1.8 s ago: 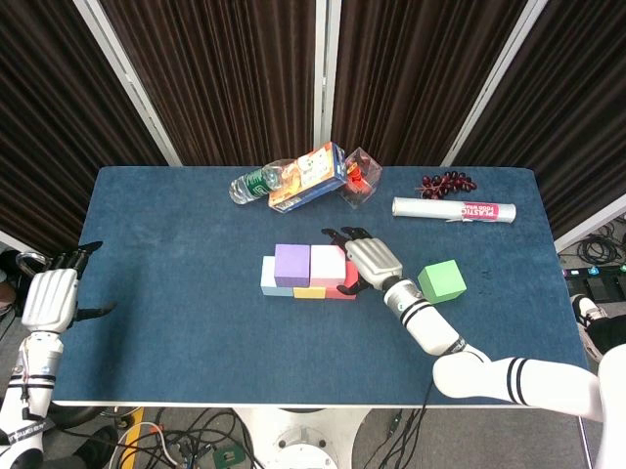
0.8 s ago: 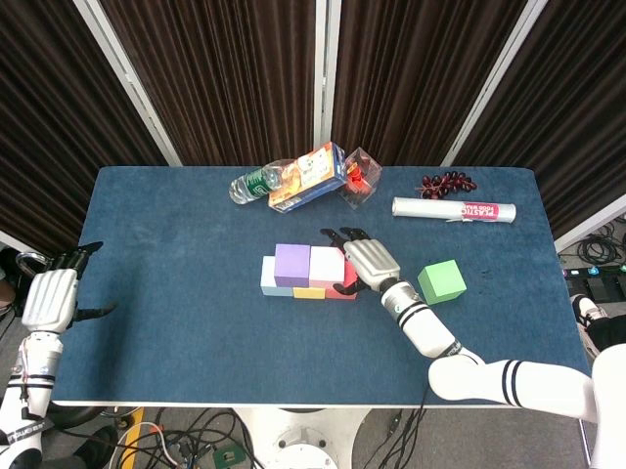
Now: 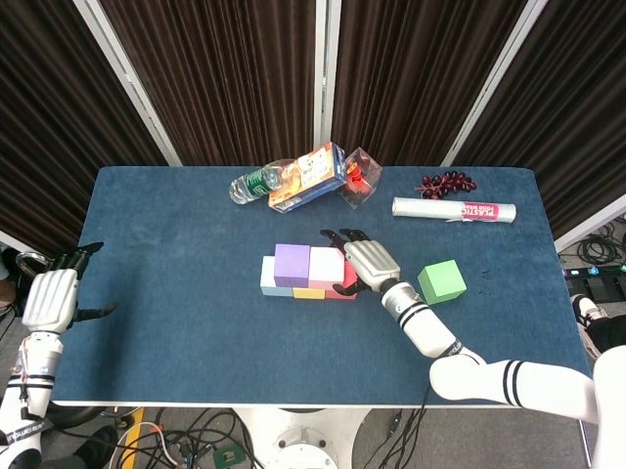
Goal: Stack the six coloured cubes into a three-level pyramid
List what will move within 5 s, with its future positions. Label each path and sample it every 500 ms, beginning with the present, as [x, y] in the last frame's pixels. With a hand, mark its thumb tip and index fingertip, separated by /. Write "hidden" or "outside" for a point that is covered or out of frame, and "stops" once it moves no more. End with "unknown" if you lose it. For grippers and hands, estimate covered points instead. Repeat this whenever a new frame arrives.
left robot hand: [116, 305]/[104, 243] [115, 305]/[102, 242] [102, 303]/[85, 242] [96, 306]/[67, 252] [98, 308]/[73, 252] [101, 309]/[82, 250] [103, 308]/[81, 249] [94, 311]/[60, 259] stops
right robot hand: [333, 285]/[320, 232] [336, 287]/[321, 234] [379, 278]/[366, 219] [446, 296]/[434, 231] [455, 303]/[439, 241] [442, 305]/[425, 245] [402, 295]/[386, 233] [350, 290]/[328, 225] [335, 287]/[314, 225] [327, 285]/[308, 227] [324, 285]/[306, 227]

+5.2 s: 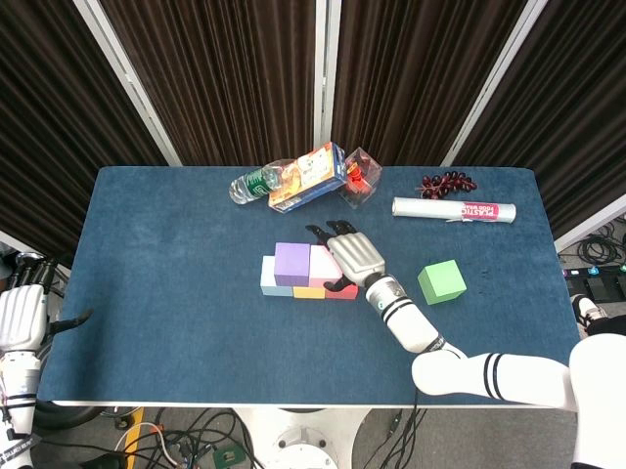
right robot hand: [324, 284]/[305, 227] [325, 284]/[307, 226] [322, 284]/[305, 227] [321, 284]/[303, 227] [322, 286]/[303, 230] [321, 288]/[301, 231] [310, 287]/[289, 229] [297, 285]/[277, 227] [292, 282]/[273, 227] stops

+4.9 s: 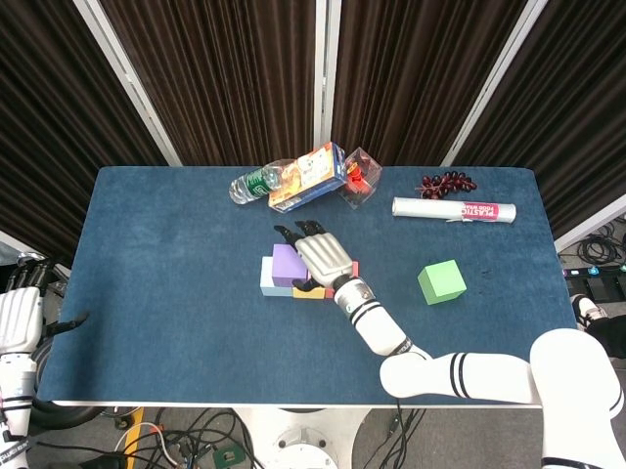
right robot hand: [292, 281]/[274, 227] [293, 281]/[275, 227] [297, 282]/[277, 231] [315, 280]/[297, 225] [381, 274]/[369, 214] [429, 288]/[420, 227] [419, 302]/[404, 243] [389, 300]/[375, 255] [369, 301]/[354, 259] [360, 301]/[345, 259] [402, 290]/[388, 239]

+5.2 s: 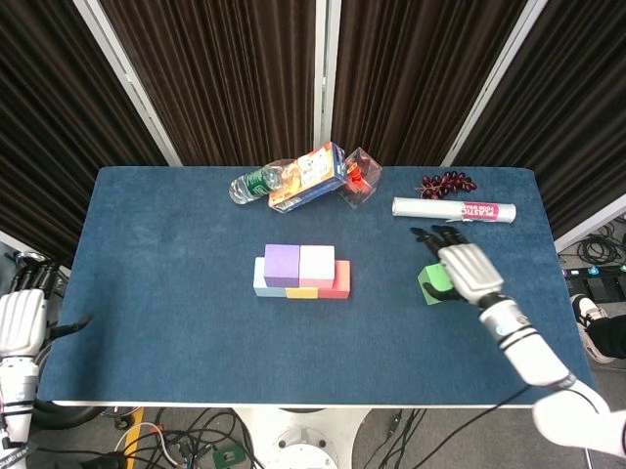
green cube: [442, 281] [442, 281] [442, 281] [427, 277] [368, 252] [318, 248] [300, 252] stops
left robot hand: [91, 315]/[60, 263] [97, 314]/[65, 261] [95, 314]/[63, 261] [96, 313]/[63, 260] [99, 315]/[75, 257] [100, 318]/[83, 257] [100, 320]/[83, 259] [99, 319]/[81, 258] stops
right robot hand: [424, 284]/[411, 229] [468, 307]/[453, 243] [451, 302]/[428, 244] [430, 292]/[414, 248] [372, 271]/[354, 219] [320, 267]/[302, 214] [300, 271]/[281, 217] [300, 277]/[275, 215] [305, 278]/[272, 212] [310, 269]/[273, 212] [306, 268]/[275, 215]

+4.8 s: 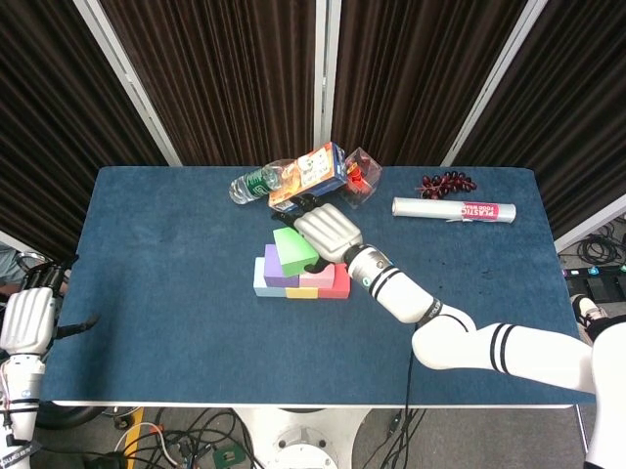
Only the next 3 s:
left robot hand: [98, 317]/[78, 256] [99, 317]/[79, 256] [99, 317]/[80, 256] [98, 317]/[79, 257] [98, 318]/[78, 257] [98, 316]/[77, 256] [94, 313]/[66, 258]
right robot hand: [305, 268]/[271, 215] [308, 270]/[282, 214] [308, 272]/[287, 215] [304, 274]/[283, 217] [303, 274]/[282, 218] [303, 276]/[281, 216] [319, 272]/[300, 204]

